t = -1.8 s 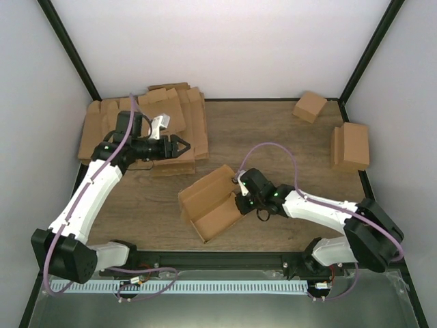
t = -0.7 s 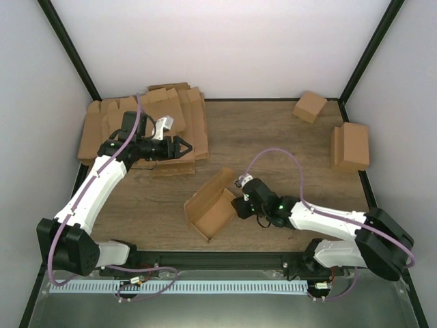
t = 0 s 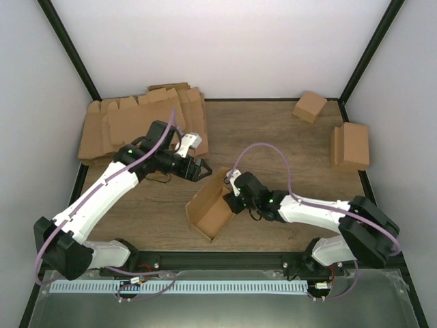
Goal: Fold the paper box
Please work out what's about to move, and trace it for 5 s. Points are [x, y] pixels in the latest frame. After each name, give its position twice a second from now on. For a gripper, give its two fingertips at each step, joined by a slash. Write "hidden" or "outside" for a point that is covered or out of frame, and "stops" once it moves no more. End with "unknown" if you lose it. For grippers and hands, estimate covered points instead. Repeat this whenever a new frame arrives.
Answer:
brown cardboard box with lid: [212, 206] [213, 208] [209, 200] [213, 194] [218, 183] [221, 181] [221, 183] [221, 182] [222, 180] [222, 178] [221, 175]
robot's left gripper: [197, 167]/[211, 172] [199, 175]/[213, 181] [199, 174]/[213, 180] [186, 158]/[206, 164] [177, 154]/[199, 159] [173, 162]/[197, 168] [175, 176]/[199, 180] [179, 186]/[201, 187] [181, 181]/[200, 182] [179, 169]/[198, 168] [181, 164]/[198, 162]
robot's right gripper: [223, 197]/[233, 190] [228, 202]/[236, 196] [234, 196]/[235, 196] [239, 196]/[240, 196] [238, 190]/[246, 190] [229, 182]/[254, 178] [237, 174]/[259, 167] [234, 176]/[256, 168] [238, 173]/[261, 167] [240, 178]/[262, 170] [247, 171]/[266, 168]

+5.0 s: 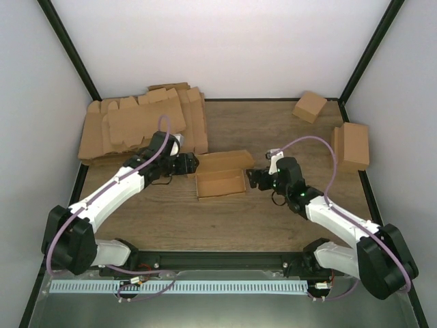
brown cardboard box with lid: [221, 175] [221, 174] [220, 175] [220, 177] [220, 180] [220, 184] stops
robot's left gripper: [181, 164]/[198, 162] [182, 163]/[199, 161] [189, 165]/[200, 163] [193, 169]/[203, 166] [196, 173]/[205, 170] [197, 184]/[205, 181] [194, 188]/[202, 186] [192, 189]/[202, 187] [188, 184]/[202, 182] [176, 169]/[196, 165] [190, 174]/[201, 167]
robot's right gripper: [246, 171]/[266, 168] [244, 159]/[261, 156] [242, 161]/[250, 159] [239, 166]/[246, 165] [237, 169]/[242, 169] [239, 179]/[243, 179] [236, 180]/[251, 177] [238, 179]/[255, 179] [238, 164]/[253, 173] [236, 164]/[246, 172] [234, 166]/[242, 174]

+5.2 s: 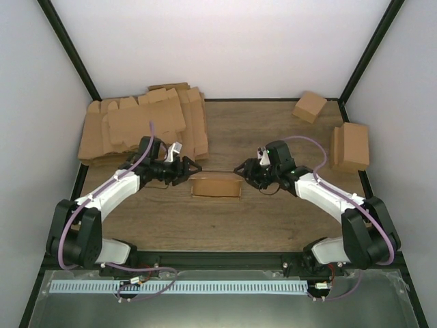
brown cardboard box with lid: [217, 185] [217, 186] [215, 187] [213, 190] [212, 191] [213, 191] [214, 195] [216, 193] [223, 185] stops
robot's left gripper: [193, 176]/[202, 169] [192, 189]/[199, 183] [193, 189]/[200, 184] [192, 192]/[199, 187] [191, 193]/[199, 189] [183, 188]/[194, 185] [185, 198]/[192, 196] [188, 199]/[194, 197] [196, 194]/[203, 192] [189, 189]/[200, 187] [195, 198]/[204, 196]
robot's right gripper: [235, 171]/[242, 177] [237, 179]/[242, 183] [233, 182]/[238, 186] [231, 182]/[236, 188] [229, 187]/[234, 192] [233, 187]/[241, 191] [234, 195]/[238, 196] [234, 194]/[238, 195] [242, 183]/[246, 184] [246, 180]/[257, 181] [248, 190]/[260, 190]

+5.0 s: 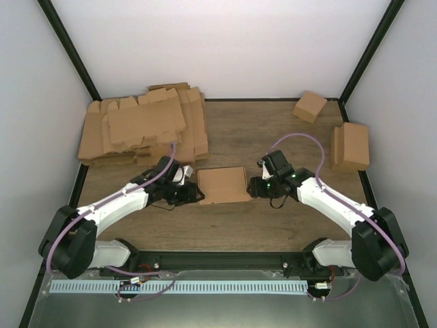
brown cardboard box with lid: [223, 185] [223, 185] [221, 187] [215, 191] [215, 187] [227, 171] [227, 171] [227, 171] [227, 171] [226, 171] [220, 168]
robot's left gripper: [194, 199]/[204, 197] [194, 187]/[205, 185] [191, 179]/[201, 177] [187, 182]/[198, 180] [186, 183]/[196, 181] [191, 162]/[201, 161] [199, 183]/[207, 181] [196, 163]/[204, 161] [195, 160]/[204, 158] stops
robot's right gripper: [247, 190]/[260, 190] [234, 171]/[249, 169] [224, 167]/[236, 165] [230, 187]/[237, 186] [229, 182]/[232, 183] [238, 181]/[241, 182] [241, 173]/[245, 174] [237, 171]/[253, 169] [226, 183]/[248, 175] [221, 187]/[242, 178] [224, 186]/[234, 179]

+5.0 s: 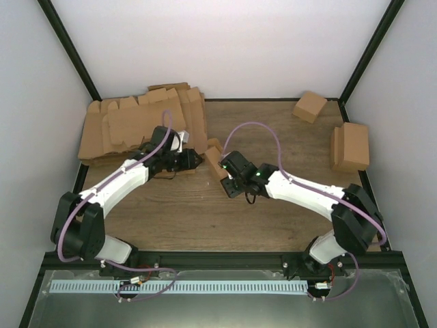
brown cardboard box with lid: [223, 167] [190, 178] [193, 190] [201, 194] [202, 194] [202, 194] [202, 194] [202, 194] [203, 193] [205, 191] [208, 187]
robot's left gripper: [192, 161]/[202, 160] [157, 121]/[170, 120] [162, 135]/[174, 134] [167, 144]/[180, 143] [171, 145]/[183, 145] [167, 164]/[184, 162] [168, 193]/[182, 186] [174, 197]/[183, 192] [175, 194]/[183, 190] [180, 192]/[185, 189] [183, 191]/[188, 188]
robot's right gripper: [224, 186]/[235, 179] [207, 195]/[211, 183] [212, 201]/[212, 188] [221, 200]/[219, 184] [223, 199]/[222, 173] [210, 175]/[224, 150] [226, 197]/[245, 189] [230, 197]/[240, 198] [229, 194]/[237, 195] [228, 191]/[232, 192] [232, 186]/[234, 186]

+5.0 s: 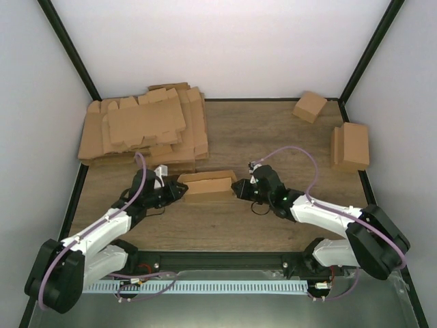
robot's left gripper: [183, 191]/[188, 188] [187, 190]/[193, 187] [175, 192]/[187, 187] [163, 183]/[180, 178] [170, 183]/[183, 182] [179, 184]/[188, 184] [181, 184]/[188, 184] [184, 185]/[190, 184] [187, 187]/[192, 186] [189, 187]/[194, 186] [185, 189]/[190, 188]
robot's right gripper: [232, 186]/[234, 186] [236, 184]/[239, 185] [235, 188]/[245, 187] [235, 186]/[248, 183] [230, 178]/[247, 170] [231, 182]/[244, 176] [233, 177]/[240, 174] [235, 180]/[242, 178] [235, 182]/[238, 181] stops

